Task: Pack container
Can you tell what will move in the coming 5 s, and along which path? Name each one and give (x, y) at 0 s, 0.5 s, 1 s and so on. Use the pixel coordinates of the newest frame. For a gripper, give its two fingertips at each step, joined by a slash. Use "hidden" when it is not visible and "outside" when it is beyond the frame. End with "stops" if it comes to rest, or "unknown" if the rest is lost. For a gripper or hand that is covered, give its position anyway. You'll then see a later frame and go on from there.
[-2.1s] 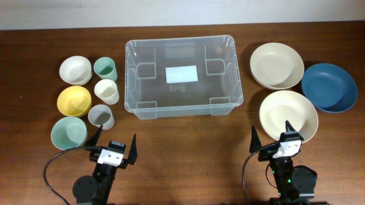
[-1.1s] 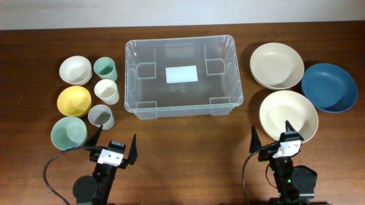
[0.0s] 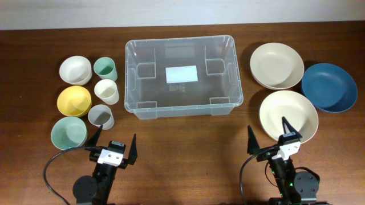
robot's right gripper: (250, 126)/(280, 118) (245, 128)/(274, 116) (289, 114)/(320, 126) (281, 104)/(306, 120) (315, 130)/(322, 159) (306, 128)/(311, 155) (297, 122)/(304, 148) (296, 123)/(304, 147) (296, 125)/(303, 146) (297, 132)/(300, 143) (297, 139)/(297, 141)

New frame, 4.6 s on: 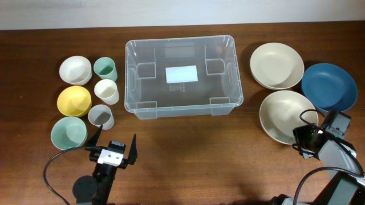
large cream bowl: (289, 117) (290, 114) (292, 111) (294, 109) (252, 79) (211, 50) (179, 46) (166, 58) (163, 63) (160, 69) (163, 73)
robot's right gripper: (297, 134)/(299, 143) (297, 141)/(297, 141) (292, 143)/(292, 143) (302, 134)/(302, 134) (315, 87)/(315, 87) (233, 55)/(233, 55) (200, 62)/(200, 62) (190, 71)/(190, 71) (183, 76)/(183, 76) (183, 82)/(183, 82) (185, 83)/(186, 84)

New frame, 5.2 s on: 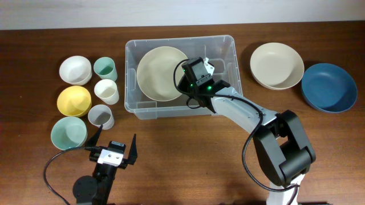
robot's right gripper: (186, 84)/(187, 84) (185, 86)/(186, 87) (179, 86)/(186, 90) (179, 82)/(193, 90) (217, 48)/(238, 63) (320, 67)/(331, 94) (330, 92)/(333, 119) (325, 97)/(328, 122) (323, 97)/(326, 122) (323, 97)/(326, 120) (323, 100)/(325, 116)

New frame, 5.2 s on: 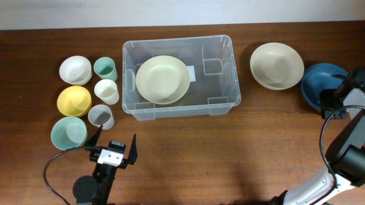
large blue bowl: (328, 88) (331, 90) (337, 85) (317, 43) (225, 36) (165, 60) (164, 69) (162, 71) (162, 72) stops
robot's right gripper: (323, 102)/(325, 114) (328, 113)/(328, 113) (347, 110)/(347, 110) (344, 59)/(344, 59) (235, 47)/(235, 47) (191, 64)/(191, 64) (190, 73)/(190, 73) (188, 75)/(188, 75) stops

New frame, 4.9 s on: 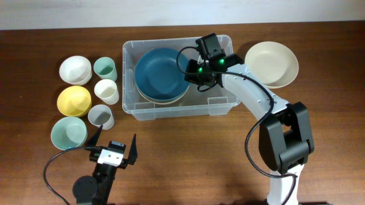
robot's right gripper: (188, 76)/(188, 76) (185, 78)/(185, 78) (186, 77)/(186, 78) (181, 76)/(191, 78) (180, 70)/(196, 74) (285, 29)/(306, 51) (291, 60)/(305, 82) (275, 66)/(290, 86) (274, 68)/(289, 88) (272, 70)/(287, 90) (276, 74)/(283, 84)

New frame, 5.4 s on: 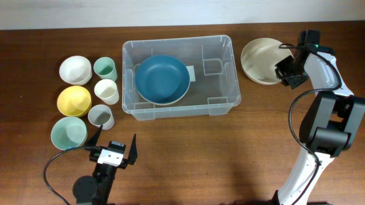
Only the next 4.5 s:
large beige bowl: (267, 61) (267, 61) (267, 61) (267, 61) (267, 61) (267, 61) (267, 61) (266, 62) (276, 45) (295, 16)
robot's right gripper: (278, 77)/(281, 81) (277, 77)/(281, 83) (276, 78)/(280, 83) (276, 78)/(280, 84) (276, 78)/(280, 83) (277, 78)/(281, 83) (276, 80)/(280, 85) (278, 81)/(278, 81) (291, 80)/(291, 80) (308, 38)/(308, 38)

